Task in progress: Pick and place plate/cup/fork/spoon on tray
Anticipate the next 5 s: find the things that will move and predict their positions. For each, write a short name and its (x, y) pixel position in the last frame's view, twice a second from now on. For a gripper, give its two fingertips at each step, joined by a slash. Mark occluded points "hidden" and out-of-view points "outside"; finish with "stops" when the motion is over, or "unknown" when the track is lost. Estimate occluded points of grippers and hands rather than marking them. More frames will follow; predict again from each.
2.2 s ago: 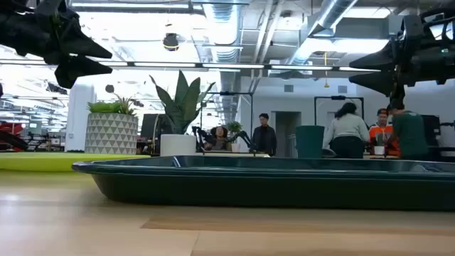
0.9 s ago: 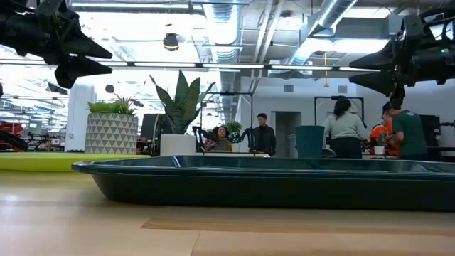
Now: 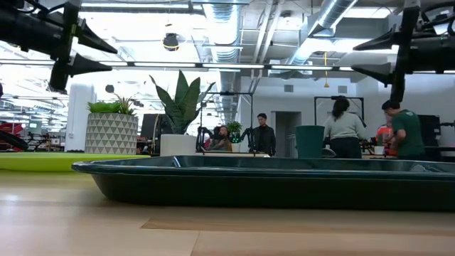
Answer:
dark teal cup: (310, 144) (310, 144) (310, 144) (310, 144) (310, 144) (310, 144) (310, 144) (309, 144) (306, 142) (314, 132) (286, 51)
robot's left gripper: (113, 69)/(118, 55) (130, 32)/(130, 13) (196, 39)/(207, 21) (268, 47)/(282, 33) (286, 97)/(301, 90) (286, 110)/(302, 104) (284, 123)/(300, 117) (288, 133)/(302, 128) (291, 133)/(294, 132) (301, 121)/(301, 121) (274, 47)/(274, 47)
robot's right gripper: (352, 47)/(351, 66) (353, 49)/(352, 68) (351, 60)/(353, 78) (350, 67)/(352, 84) stops

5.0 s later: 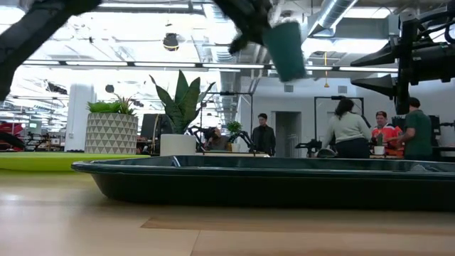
dark teal cup: (286, 51) (225, 46) (211, 119) (273, 114) (329, 119) (352, 135) (356, 140) stops
robot's left gripper: (274, 47)/(274, 47) (225, 45)/(225, 45) (205, 113)/(205, 113) (261, 97)/(261, 97) (323, 105)/(323, 105) (337, 102)/(337, 102) (337, 120)/(337, 120) (337, 119)/(344, 116) (327, 94)/(337, 86) (311, 105)/(311, 105) (333, 113)/(333, 113)
robot's right gripper: (351, 66)/(352, 84) (351, 66)/(352, 84) (351, 66)/(352, 85) (351, 66)/(352, 85) (353, 75)/(359, 90) (368, 47)/(376, 59) (367, 59)/(377, 71) (367, 59)/(377, 71) (367, 60)/(377, 72) (369, 68)/(379, 80) (369, 68)/(379, 80)

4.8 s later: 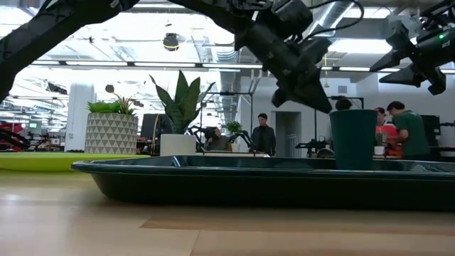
dark teal cup: (353, 142) (360, 142) (352, 137) (350, 144) (367, 149) (398, 150) (404, 150) (399, 150) (396, 150) (393, 149) (391, 149)
robot's left gripper: (329, 111)/(329, 111) (345, 104)/(345, 104) (339, 106)/(339, 106) (333, 97)/(333, 97) (307, 84)/(310, 76) (311, 84)/(312, 71) (292, 60)/(291, 44) (291, 58)/(290, 42) (290, 59)/(289, 42) stops
robot's right gripper: (369, 68)/(379, 80) (369, 68)/(378, 80) (369, 69)/(379, 81) (367, 70)/(376, 81) (366, 81)/(376, 93) (365, 97)/(372, 108) (411, 92)/(418, 98) (411, 101)/(414, 110) (390, 117)/(392, 131) (379, 124)/(379, 138) (383, 136)/(383, 137)

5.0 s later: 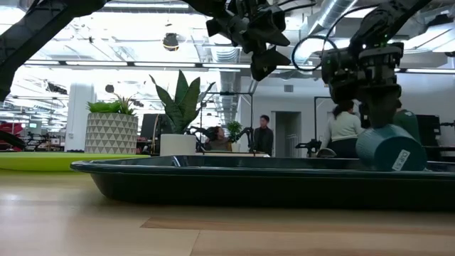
dark teal cup: (391, 149) (381, 131) (378, 132) (379, 142) (375, 142) (372, 142) stops
robot's left gripper: (289, 61)/(288, 45) (286, 63)/(284, 47) (285, 64)/(283, 48) (283, 65)/(281, 48) (283, 65)/(281, 49) (282, 68)/(281, 52) (270, 95)/(276, 87) (277, 128)/(288, 124) (274, 147)/(287, 144) (270, 143)/(283, 138) (232, 44)/(242, 38)
robot's right gripper: (383, 136)/(383, 137) (363, 103)/(363, 103) (357, 103)/(357, 103) (367, 117)/(367, 117) (367, 121)/(367, 120) (363, 119)/(366, 119) (355, 70)/(362, 82) (349, 51)/(360, 66) (351, 51)/(361, 66) (352, 56)/(363, 70) (299, 107)/(315, 113)

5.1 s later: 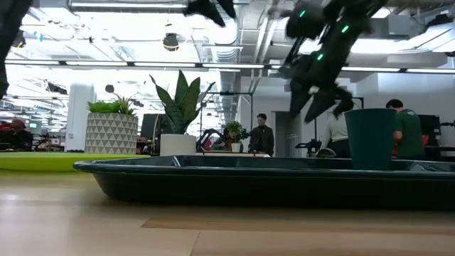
spoon with orange handle: hidden hidden hidden hidden hidden hidden hidden (285, 155) (295, 139) (292, 124) (289, 110)
robot's left gripper: (226, 30)/(235, 24) (197, 15)/(206, 9) (196, 15)/(204, 10) (198, 14)/(206, 9) (198, 14)/(207, 9) (198, 14)/(206, 9) (197, 16)/(205, 12) (197, 17)/(204, 13) (201, 22)/(208, 16) (232, 69)/(240, 57) (244, 74)/(251, 59)
robot's right gripper: (291, 114)/(307, 119) (264, 152)/(281, 152) (270, 172)/(283, 173) (280, 167)/(280, 167) (285, 152)/(286, 152) (264, 157)/(277, 156) (274, 174)/(278, 174) (280, 164)/(280, 164) (283, 133)/(283, 133) (282, 97)/(283, 97) (274, 95)/(274, 95)

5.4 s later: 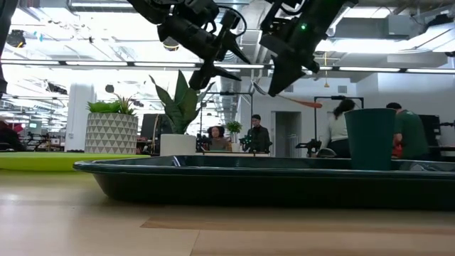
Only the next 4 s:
spoon with orange handle: (287, 97) (287, 97) (287, 98) (288, 98) (287, 99) (274, 103) (261, 107) (249, 143) (249, 160)
robot's left gripper: (242, 80)/(250, 65) (250, 86)/(258, 72) (252, 85)/(257, 76) (252, 84)/(254, 81) (256, 90)/(258, 88) (253, 91)/(253, 91) (244, 93)/(244, 93) (242, 128)/(242, 128) (242, 144)/(242, 144)
robot's right gripper: (270, 93)/(271, 94) (270, 94)/(270, 94) (270, 94)/(270, 94) (270, 94)/(270, 94) (271, 95)/(272, 95) (277, 80)/(283, 84) (325, 28)/(331, 42) (353, 7)/(356, 25) outside/(368, 13)

